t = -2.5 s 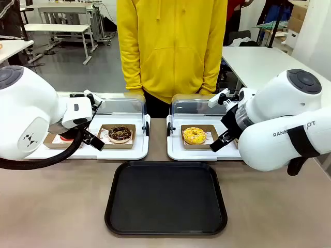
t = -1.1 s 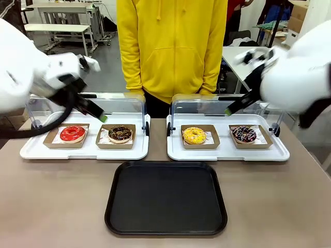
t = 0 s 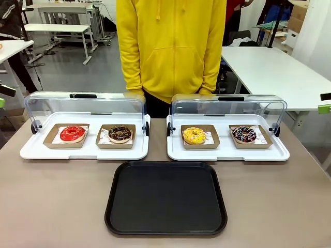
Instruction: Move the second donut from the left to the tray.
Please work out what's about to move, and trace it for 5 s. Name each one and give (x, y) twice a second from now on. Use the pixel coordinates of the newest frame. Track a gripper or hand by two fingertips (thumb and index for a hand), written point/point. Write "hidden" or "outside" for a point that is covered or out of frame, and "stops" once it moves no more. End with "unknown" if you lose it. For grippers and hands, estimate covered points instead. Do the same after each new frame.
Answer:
right gripper: (321, 97)/(319, 110) (325, 100)/(325, 112) (325, 102)/(325, 114) stops

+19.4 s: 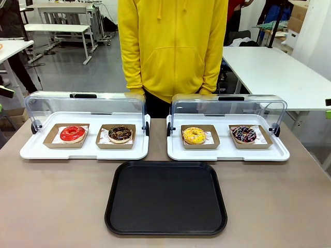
left gripper: (13, 95)/(2, 108) (13, 95)/(2, 108) (13, 95)/(2, 108) (13, 95)/(2, 108) (13, 95)/(2, 108) (13, 95)/(2, 108) (13, 95)/(2, 108) (13, 95)/(2, 108) (13, 95)/(2, 108) (20, 86)/(7, 101) (61, 88)/(49, 109)
hand on the left: (144, 112)/(140, 118) (144, 112)/(140, 118) (144, 112)/(140, 118) (144, 112)/(140, 118) (143, 101)/(140, 110) (129, 88)/(126, 100) (122, 82)/(121, 97) stops
hand on the right: (198, 111)/(200, 118) (198, 111)/(200, 118) (198, 111)/(200, 118) (198, 111)/(200, 118) (198, 111)/(201, 118) (197, 111)/(200, 118) (191, 110)/(193, 117) (182, 109)/(185, 115) (186, 110)/(189, 117) (196, 111)/(199, 118) (200, 112)/(202, 118)

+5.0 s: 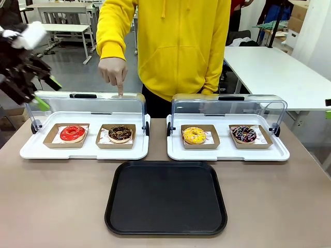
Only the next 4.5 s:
left gripper: (61, 88)/(49, 109) (97, 126)/(88, 148) (105, 131)/(98, 152) (107, 132)/(99, 152) (108, 133)/(102, 152) (108, 133)/(102, 152) (108, 134)/(102, 152) (109, 135)/(103, 151) (108, 136)/(104, 149) (107, 134)/(104, 146)

